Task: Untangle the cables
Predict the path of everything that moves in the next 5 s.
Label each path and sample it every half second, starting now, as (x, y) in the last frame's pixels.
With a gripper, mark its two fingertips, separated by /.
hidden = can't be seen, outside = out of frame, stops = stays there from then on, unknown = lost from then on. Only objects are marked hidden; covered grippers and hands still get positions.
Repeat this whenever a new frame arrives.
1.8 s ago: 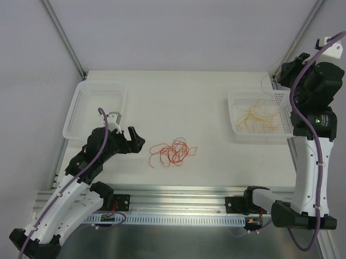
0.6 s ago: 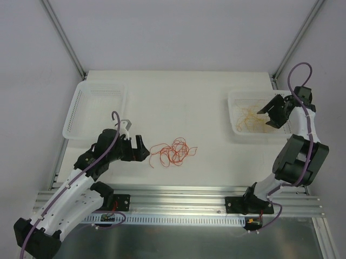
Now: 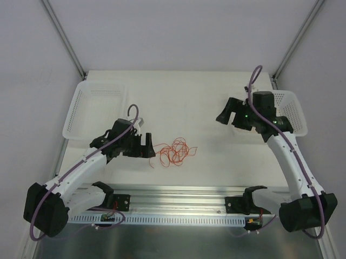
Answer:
thin red cable: (171, 153) (171, 153) (171, 153) (172, 154) (175, 147) (178, 137) (165, 133) (153, 139) (152, 145) (151, 143) (152, 141)
thin red cable: (175, 152) (175, 152) (175, 152) (175, 152) (184, 149) (197, 147) (179, 145) (158, 143) stops
thin red cable: (177, 151) (177, 151) (177, 151) (178, 151) (186, 147) (199, 147) (181, 145) (160, 143) stops
robot's left gripper: (139, 153)/(155, 154) (152, 156)/(164, 158) (163, 159)/(164, 159) (165, 154)/(165, 154) (154, 144)/(155, 144) (141, 120)/(141, 120) (137, 105)/(138, 106) (138, 127)/(139, 127) (127, 155)/(144, 152) (138, 135)/(152, 134) (148, 136)/(154, 135)
robot's right gripper: (217, 119)/(233, 123) (189, 147)/(204, 148) (185, 147)/(200, 147) (174, 151)/(187, 151) (182, 149)/(182, 149) (204, 145)/(209, 146) (206, 145)/(216, 145) (195, 141)/(208, 141) (186, 145)/(199, 144) (182, 146)/(195, 144) (177, 151)/(189, 149)

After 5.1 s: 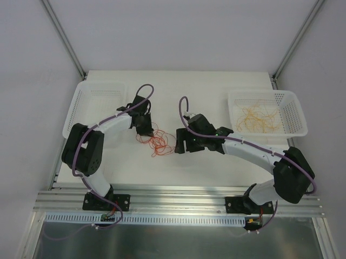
thin red cable: (154, 140) (157, 145) (161, 151) (164, 154) (168, 156) (173, 159) (175, 160) (179, 158) (183, 138) (193, 143) (196, 145)
thin red cable: (159, 141) (163, 145) (167, 148) (170, 150) (175, 151) (180, 152) (182, 153) (188, 154) (198, 138) (207, 148) (210, 152)
thin red cable: (161, 142) (164, 145) (168, 147) (171, 149) (176, 150) (182, 150) (183, 151) (189, 152) (201, 135) (209, 146) (211, 151)
robot's left gripper: (152, 135)/(154, 135) (163, 143)/(163, 143) (161, 159)/(161, 159) (157, 164)/(157, 164) (155, 164)/(157, 163) (151, 151)/(163, 151) (160, 158)/(165, 159) (160, 153)/(160, 153) (144, 118)/(145, 118) (143, 118)/(144, 118) (164, 130)/(175, 136)
robot's right gripper: (175, 151)/(188, 149) (176, 151)/(189, 150) (171, 150)/(182, 150) (158, 144)/(170, 145) (172, 149)/(172, 149) (181, 151)/(181, 151) (181, 152)/(181, 152) (187, 153)/(187, 153) (200, 133)/(200, 133) (211, 148)/(212, 148) (208, 143)/(222, 145)

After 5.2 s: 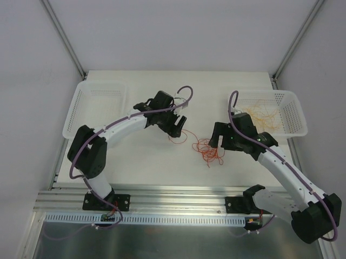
thin red cable: (196, 145) (197, 146) (196, 144) (195, 142) (191, 140) (188, 140) (184, 140) (181, 138) (180, 121) (170, 111) (169, 109)
thin red cable: (210, 152) (210, 152) (210, 152) (210, 152) (210, 152) (208, 152) (204, 151) (205, 148) (222, 124) (225, 114) (217, 122)
thin red cable: (211, 151) (211, 151) (211, 151) (211, 151) (211, 151) (209, 150) (206, 149) (207, 145) (224, 118) (228, 106) (225, 113)
robot's left gripper: (171, 128)/(180, 136) (180, 141)/(185, 148) (178, 142)/(178, 142) (170, 123)/(170, 124) (154, 106)/(154, 106) (148, 107)/(149, 107) (146, 110)/(147, 110) (136, 109)/(137, 109) (95, 107)/(96, 107) (68, 104)/(69, 103) (57, 87)/(58, 87)
robot's right gripper: (210, 143)/(226, 145) (213, 148)/(230, 150) (211, 151)/(228, 154) (206, 151)/(220, 154) (203, 150)/(217, 153) (203, 137)/(217, 138) (195, 145)/(206, 142) (206, 142)/(206, 142) (230, 111)/(230, 111) (242, 99)/(242, 99) (238, 107)/(238, 107)

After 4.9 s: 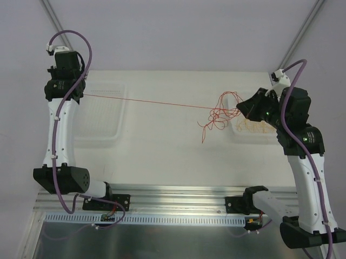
thin red cable: (170, 107) (166, 121) (170, 146) (168, 152) (168, 152) (168, 151) (166, 148) (163, 140) (156, 132) (132, 124) (125, 115)
thin red cable: (216, 118) (214, 135) (200, 149) (196, 146) (196, 146) (196, 147) (200, 147) (209, 147) (215, 147) (207, 150) (204, 151)
thin red cable: (225, 109) (219, 127) (202, 142) (197, 140) (197, 140) (197, 141) (201, 142) (210, 142) (216, 143) (214, 144) (213, 146)
robot's left gripper: (58, 89)/(59, 88) (86, 85)/(87, 85) (135, 133)/(138, 133) (140, 135)/(156, 141) (167, 136)/(178, 143) (174, 141)/(175, 142) (172, 142)/(172, 143) (160, 133)/(161, 133) (125, 103)/(125, 103) (118, 89)/(118, 89) (113, 84)/(113, 84)
robot's right gripper: (240, 105)/(240, 105) (227, 121)/(227, 121) (204, 136)/(204, 136) (195, 133)/(210, 134) (198, 137)/(215, 138) (193, 148)/(209, 149) (189, 148)/(203, 147) (202, 150)/(202, 150) (221, 144)/(221, 144) (219, 149)/(220, 149) (207, 143)/(216, 144)

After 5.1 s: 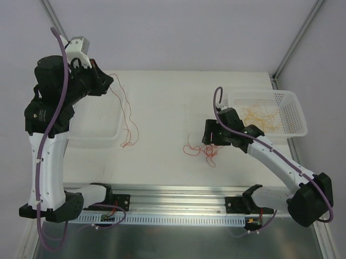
thin red cable: (125, 113) (117, 84) (100, 92) (99, 107) stops
thin red cable: (203, 151) (203, 151) (203, 151) (203, 151) (203, 151) (203, 151) (203, 151) (202, 150) (201, 149) (191, 150) (169, 148)
thin red cable: (212, 146) (212, 146) (212, 146) (212, 146) (212, 146) (212, 146) (212, 146) (212, 146) (212, 146) (207, 147) (197, 147)
robot's left gripper: (112, 78)/(112, 78) (84, 29)/(85, 29) (71, 32)/(72, 32) (85, 72)/(107, 69) (118, 110)/(136, 109) (147, 149)/(163, 152) (177, 141)/(192, 142) (189, 141)/(191, 142) (181, 137)/(181, 137) (163, 133)/(163, 133) (147, 126)/(148, 126)
robot's right gripper: (203, 141)/(215, 141) (200, 143)/(218, 143) (200, 145)/(218, 143) (201, 147)/(219, 145) (209, 142)/(227, 142) (210, 151)/(222, 153) (209, 144)/(225, 148) (211, 147)/(227, 152) (208, 148)/(223, 152) (204, 140)/(217, 145) (210, 143)/(211, 143)

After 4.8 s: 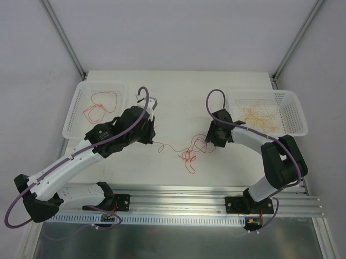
thin red cable: (177, 152) (153, 140) (82, 106) (103, 99) (120, 75) (83, 109) (87, 115) (92, 120) stops
thin red cable: (197, 147) (195, 148) (203, 149) (204, 149) (204, 149) (204, 149) (204, 149) (204, 149) (205, 149) (205, 149) (200, 148)
robot's left gripper: (154, 133)/(155, 133) (123, 108)/(123, 108) (61, 63)/(63, 63) (86, 43)/(87, 44) (85, 18)/(86, 18) (71, 59)/(73, 58) (87, 92)/(105, 88) (155, 116)/(172, 122) (183, 144)/(195, 147) (187, 148)/(188, 149) (178, 126)/(179, 127)
robot's right gripper: (207, 142)/(214, 144) (214, 145)/(214, 145) (224, 151)/(224, 151) (221, 148)/(225, 150) (209, 140)/(227, 143) (208, 143)/(226, 144) (207, 144)/(224, 145) (217, 143)/(236, 144) (224, 150)/(243, 153) (227, 154)/(246, 158) (227, 154)/(246, 158)

